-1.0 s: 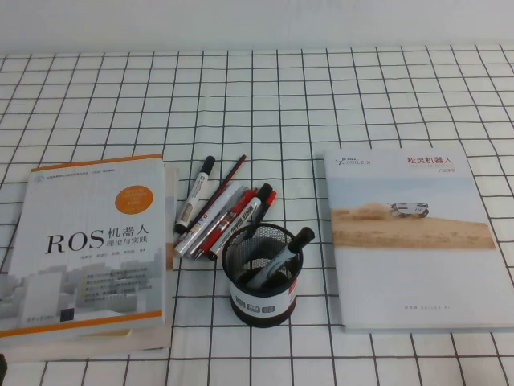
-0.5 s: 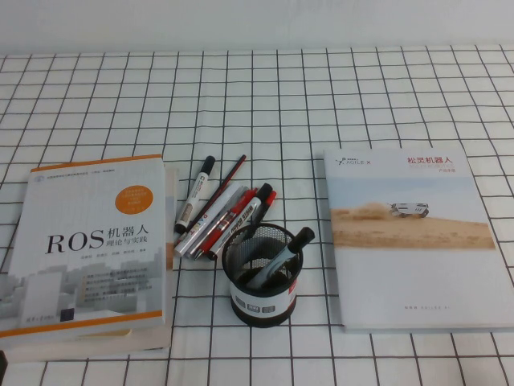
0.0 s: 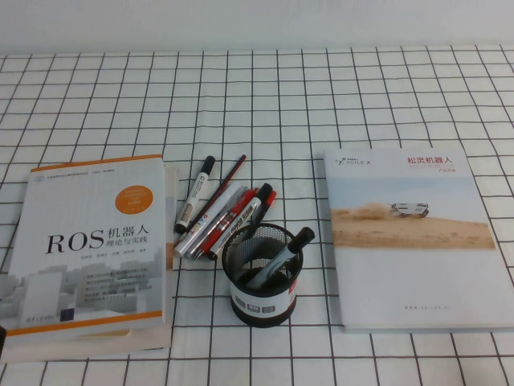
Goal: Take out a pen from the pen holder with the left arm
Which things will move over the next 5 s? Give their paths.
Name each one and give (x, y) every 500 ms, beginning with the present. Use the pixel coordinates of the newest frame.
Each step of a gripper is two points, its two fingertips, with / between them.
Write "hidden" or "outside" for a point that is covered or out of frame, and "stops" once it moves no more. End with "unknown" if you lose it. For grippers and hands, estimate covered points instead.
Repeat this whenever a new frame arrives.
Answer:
white marker with black cap: (279, 260) (279, 260) (279, 260) (279, 260) (279, 260) (279, 260) (279, 260) (279, 260) (279, 259) (277, 251) (263, 215)
black robot gripper: outside outside outside outside (267, 236)/(285, 246) (279, 221)/(305, 240) (291, 205)/(324, 235) (298, 209)/(332, 242) (304, 219)/(330, 245) (307, 212)/(322, 226) (291, 158)/(308, 170)

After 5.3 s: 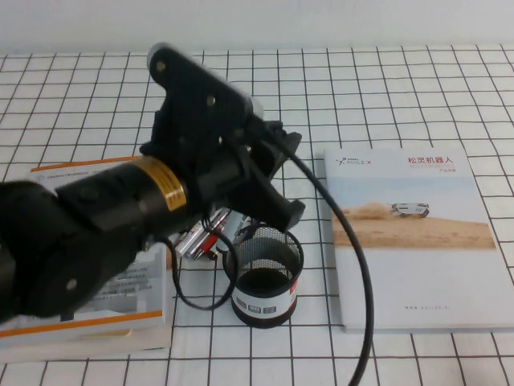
white marker with black cap: (255, 194) (234, 162) (231, 179) (237, 210) (239, 207) (239, 197) (240, 199) (238, 195) stops
black robot gripper: (281, 125)/(300, 137) (262, 100)/(278, 109) (255, 130)/(270, 138) (257, 171)/(274, 181) (259, 155)/(278, 163) (246, 117)/(261, 121) (175, 132)/(186, 139) (110, 206)/(119, 215) (92, 220)/(102, 228) outside outside

